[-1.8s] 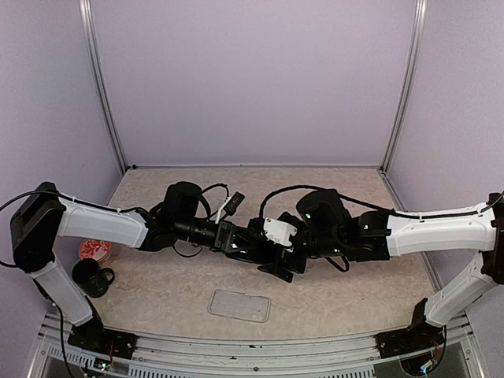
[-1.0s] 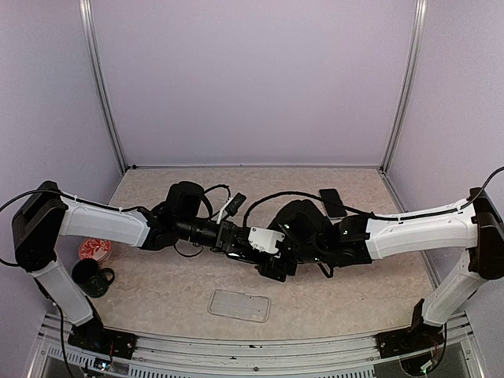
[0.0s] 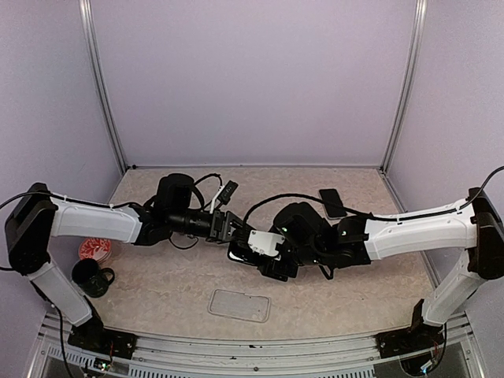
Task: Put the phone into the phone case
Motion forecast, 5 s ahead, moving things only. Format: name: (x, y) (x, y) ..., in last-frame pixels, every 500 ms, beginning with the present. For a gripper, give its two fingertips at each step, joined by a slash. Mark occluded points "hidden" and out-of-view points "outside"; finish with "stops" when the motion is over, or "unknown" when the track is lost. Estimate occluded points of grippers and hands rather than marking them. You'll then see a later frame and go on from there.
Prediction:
black phone in dark case: (257, 250) (260, 252) (268, 240) (285, 215) (296, 207) (299, 204) (299, 202) (298, 200) (298, 203) stops
robot's left gripper: (250, 235)/(255, 233) (230, 223)/(240, 219) (211, 214)/(223, 208) (202, 209)/(216, 203) (200, 209)/(213, 203) (199, 211)/(212, 206) (197, 211)/(210, 206) stops
robot's right gripper: (259, 268)/(267, 239) (262, 269)/(270, 240) (271, 255)/(283, 230) (282, 227)/(301, 210) (287, 214)/(309, 206) (288, 208)/(310, 205) stops

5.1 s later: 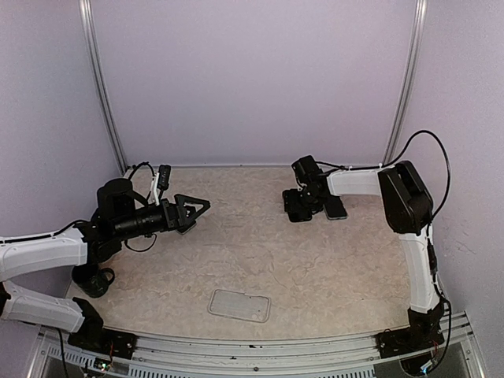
black phone with silver edge: (176, 218) (176, 218) (176, 218) (176, 218) (176, 218) (176, 218) (176, 218) (176, 218) (179, 219) (188, 224) (204, 230)
robot's left gripper: (195, 210)/(208, 204) (194, 209)/(207, 203) (192, 210)/(206, 204) (179, 209)/(195, 197) (162, 199)/(181, 182) (154, 200)/(174, 182) (151, 204)/(170, 186) (157, 208)/(174, 191) (165, 208)/(182, 191) (172, 213)/(188, 197) (186, 222)/(203, 205)
robot's right gripper: (287, 206)/(309, 206) (286, 205)/(310, 206) (289, 194)/(315, 193) (271, 192)/(297, 185) (257, 197)/(282, 187) (253, 200)/(278, 189) (254, 204)/(278, 193) (256, 206)/(280, 195) (253, 209)/(276, 197) (250, 211)/(273, 198) (234, 223)/(251, 201)

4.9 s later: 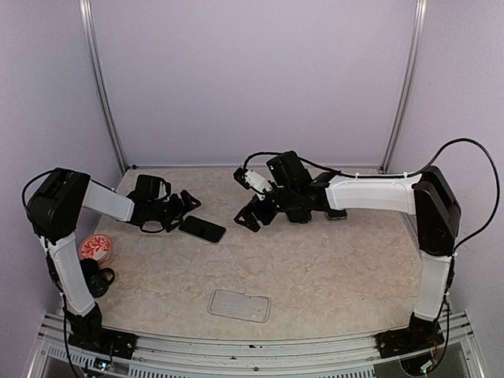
black phone with silver edge: (202, 229) (220, 232) (228, 233) (228, 233) (228, 233) (228, 233) (227, 233) (228, 234) (230, 233) (228, 230) (223, 233)
robot's left gripper: (183, 221)/(200, 204) (201, 225)/(218, 210) (206, 225)/(224, 210) (195, 219)/(212, 203) (186, 216)/(203, 199) (181, 214)/(199, 198) (180, 212)/(197, 196) (178, 221)/(196, 205) (182, 229)/(199, 214) (191, 231)/(205, 215) (198, 232)/(209, 217)
robot's right gripper: (236, 220)/(254, 200) (228, 236)/(241, 213) (227, 240)/(235, 214) (230, 243)/(237, 219) (230, 242)/(238, 220) (233, 246)/(240, 225) (234, 243)/(240, 227) (234, 244)/(240, 228) (237, 242)/(243, 226) (235, 241)/(241, 223) (230, 246)/(235, 226)

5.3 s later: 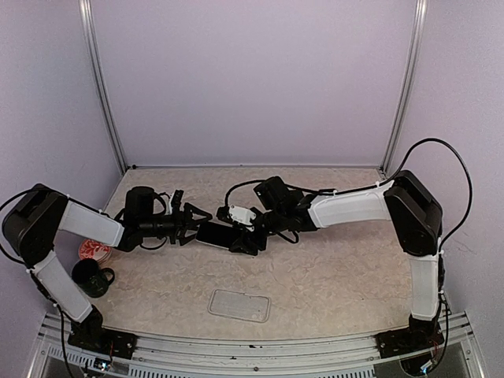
black phone with silver edge: (222, 236) (221, 234) (220, 233) (220, 228) (222, 220) (224, 212) (229, 211) (234, 212) stops
robot's left gripper: (204, 231)/(211, 217) (207, 228)/(211, 221) (210, 227)/(211, 225) (208, 228)/(209, 226) (205, 216)/(206, 215) (207, 206)/(207, 206) (211, 202)/(211, 202) (218, 206)/(218, 206) stops
robot's right gripper: (230, 249)/(234, 229) (228, 246)/(232, 225) (229, 246)/(233, 225) (228, 237)/(237, 207) (239, 217)/(255, 193) (258, 211)/(268, 201) (261, 207)/(260, 205) (252, 214)/(249, 214) (247, 211)/(243, 211) (244, 212)/(240, 211) (241, 213)/(241, 213)

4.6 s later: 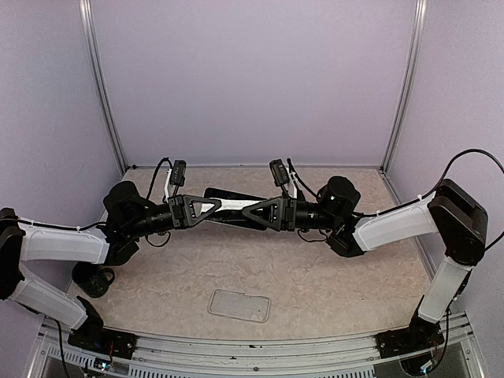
black phone with silver edge: (235, 209) (236, 209) (233, 217) (246, 211) (265, 202) (274, 198) (276, 197) (280, 195) (281, 193) (282, 201) (280, 216)
clear phone case: (239, 306) (239, 306) (239, 306) (239, 306) (239, 306) (239, 306) (239, 306) (240, 306) (242, 308) (238, 287) (240, 264)
robot's left gripper: (220, 203)/(220, 203) (220, 203)/(220, 203) (213, 197)/(213, 195) (202, 222)/(210, 217) (196, 260)/(213, 255) (201, 288)/(217, 288) (205, 294)/(219, 296) (213, 297)/(221, 299) (216, 296)/(217, 297) (212, 275)/(213, 275) (215, 260)/(216, 260)
robot's right gripper: (243, 212)/(240, 212) (241, 213)/(241, 213) (240, 219)/(239, 219) (252, 211)/(252, 211) (272, 200)/(273, 200) (277, 199)/(277, 199) (278, 200)/(279, 200) (283, 195)/(283, 195) (285, 193)/(285, 193) (286, 202)/(286, 201) (283, 218)/(284, 218)

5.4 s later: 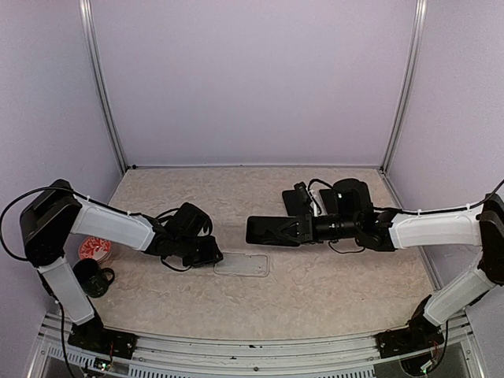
black phone with silver edge: (276, 232) (267, 242) (261, 249) (256, 255) (252, 255) (251, 254) (272, 240) (284, 235) (283, 241) (276, 249) (269, 254)
robot's left gripper: (213, 259)/(222, 257) (205, 250)/(224, 243) (202, 252)/(223, 241) (207, 255)/(225, 242) (210, 255)/(227, 242) (208, 259)/(228, 246) (211, 271)/(237, 264) (217, 276)/(244, 270) (215, 268)/(241, 260) (215, 258)/(241, 249) (220, 250)/(244, 242)
robot's right gripper: (277, 232)/(277, 232) (267, 244)/(268, 244) (259, 245)/(259, 245) (257, 255)/(258, 255) (253, 255)/(254, 256) (253, 253)/(253, 254) (277, 229)/(278, 230) (284, 238)/(285, 239) (284, 239)/(285, 240) (275, 250)/(276, 250) (274, 249)/(275, 249)

